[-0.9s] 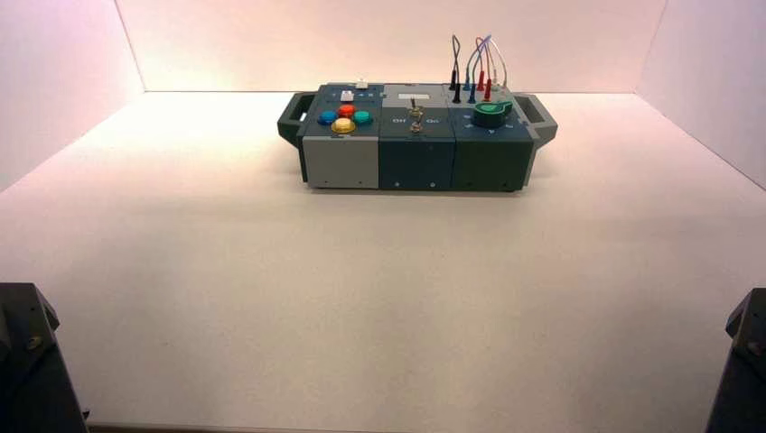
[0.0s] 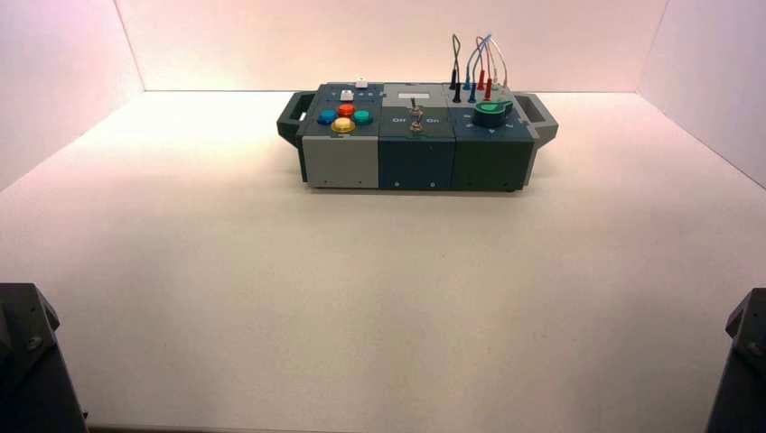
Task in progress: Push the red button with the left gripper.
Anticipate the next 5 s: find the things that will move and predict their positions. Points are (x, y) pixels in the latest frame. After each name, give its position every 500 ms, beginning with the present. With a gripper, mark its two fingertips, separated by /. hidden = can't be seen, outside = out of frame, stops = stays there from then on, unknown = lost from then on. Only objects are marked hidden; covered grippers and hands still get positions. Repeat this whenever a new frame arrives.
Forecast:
robot's left gripper: outside outside (286, 26)/(286, 26) (320, 59)/(320, 59) (343, 77)/(343, 77) (354, 90)/(354, 90) (354, 101)/(354, 101) (354, 101)/(354, 101) (353, 70)/(353, 70) (347, 57)/(347, 57) (336, 46)/(336, 46)
robot's right gripper: outside outside (531, 4)/(531, 4) (526, 17)/(527, 17) (525, 16)/(526, 16) (525, 15)/(526, 15) (525, 15)/(526, 15) (526, 15)/(526, 15) (526, 15)/(526, 15) (526, 15)/(526, 15) (525, 26)/(525, 26)

